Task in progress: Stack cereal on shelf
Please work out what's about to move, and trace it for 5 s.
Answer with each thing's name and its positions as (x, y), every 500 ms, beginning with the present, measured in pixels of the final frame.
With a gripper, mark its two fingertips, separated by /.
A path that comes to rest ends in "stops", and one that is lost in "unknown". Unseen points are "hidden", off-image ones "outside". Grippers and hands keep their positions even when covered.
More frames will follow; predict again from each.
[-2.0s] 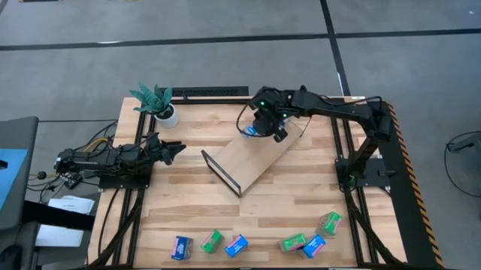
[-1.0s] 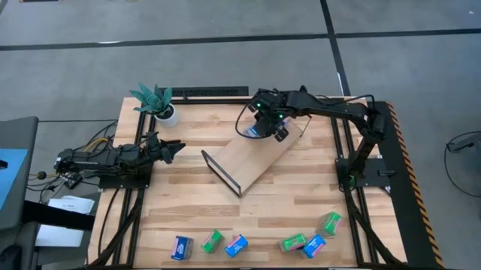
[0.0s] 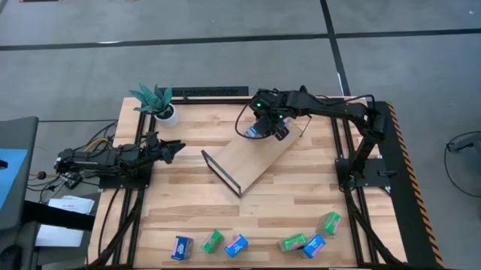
robot's right gripper: (264, 129)/(256, 120) (264, 128)/(257, 118) (261, 125)/(255, 115) (260, 123)/(256, 111) (259, 123)/(257, 113) (261, 119)/(261, 118) (262, 130)/(262, 129) (292, 163)/(291, 163) (311, 211)/(312, 202) (321, 244)/(315, 224) (322, 247)/(315, 226)

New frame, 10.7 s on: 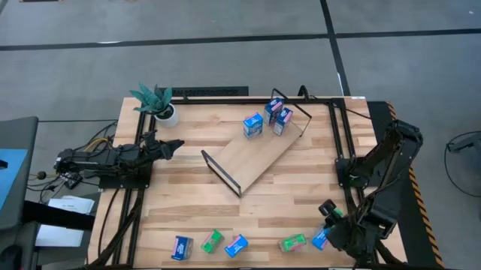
blue cereal box: (321, 238) (307, 205) (282, 169) (266, 147) (265, 140) (267, 141) (265, 143) (264, 142) (264, 141) (263, 139) (262, 136)
robot's right gripper: (331, 236)/(324, 228) (319, 204)/(313, 194) (288, 158)/(284, 149) (275, 146)/(271, 138) (274, 138)/(269, 130) (274, 135)/(270, 128) (275, 138)/(270, 131) (273, 138)/(268, 132) (274, 136)/(269, 129) stops

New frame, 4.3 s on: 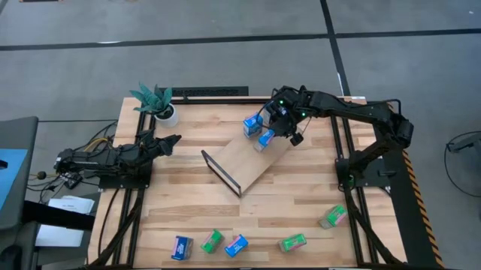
robot's left gripper: (176, 135)/(181, 136) (176, 135)/(181, 136) (176, 135)/(181, 136) (176, 135)/(181, 136) (176, 135)/(181, 136) (177, 136)/(181, 136) (183, 157)/(179, 160) (192, 178)/(187, 187) (206, 183)/(205, 195) (209, 176)/(210, 187) (209, 169)/(212, 180)
robot's right gripper: (273, 136)/(269, 129) (273, 136)/(267, 125) (273, 138)/(267, 127) (271, 132)/(265, 121) (284, 144)/(278, 134) (313, 177)/(309, 167) (308, 189)/(307, 179) (287, 209)/(285, 198) (301, 226)/(293, 210) (306, 239)/(295, 219) (305, 250)/(295, 229)

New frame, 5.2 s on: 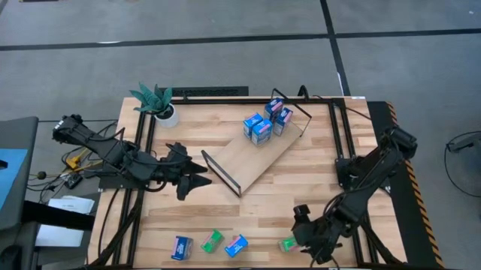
green cereal box: (292, 243) (292, 243) (292, 242) (291, 235) (281, 208) (260, 162) (246, 150) (238, 145) (237, 149) stops
robot's left gripper: (209, 170)/(212, 180) (208, 170)/(211, 181) (207, 168)/(211, 179) (207, 167)/(211, 178) (207, 165)/(211, 177) (206, 158)/(212, 168) (206, 156)/(212, 168) (205, 153)/(212, 164) (205, 144)/(213, 154) stops
robot's right gripper: (301, 252)/(292, 230) (297, 252)/(290, 231) (297, 248)/(292, 232) (296, 242)/(294, 233) (288, 214)/(285, 207) (265, 158)/(263, 152) (247, 141)/(244, 136) (245, 146)/(241, 141) (243, 147)/(239, 143) stops

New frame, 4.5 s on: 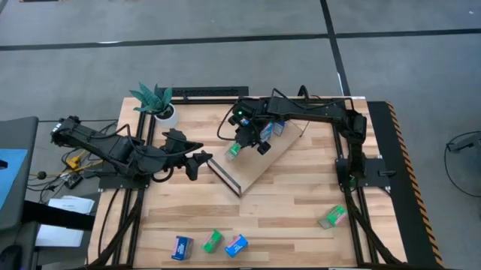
robot's right gripper: (241, 148)/(237, 144) (241, 149)/(237, 144) (240, 149)/(233, 140) (240, 148)/(233, 137) (241, 145)/(234, 135) (242, 138)/(235, 127) (276, 138)/(273, 126) (330, 163)/(328, 151) (355, 195)/(347, 182) (352, 204)/(338, 187) (343, 210)/(329, 193)

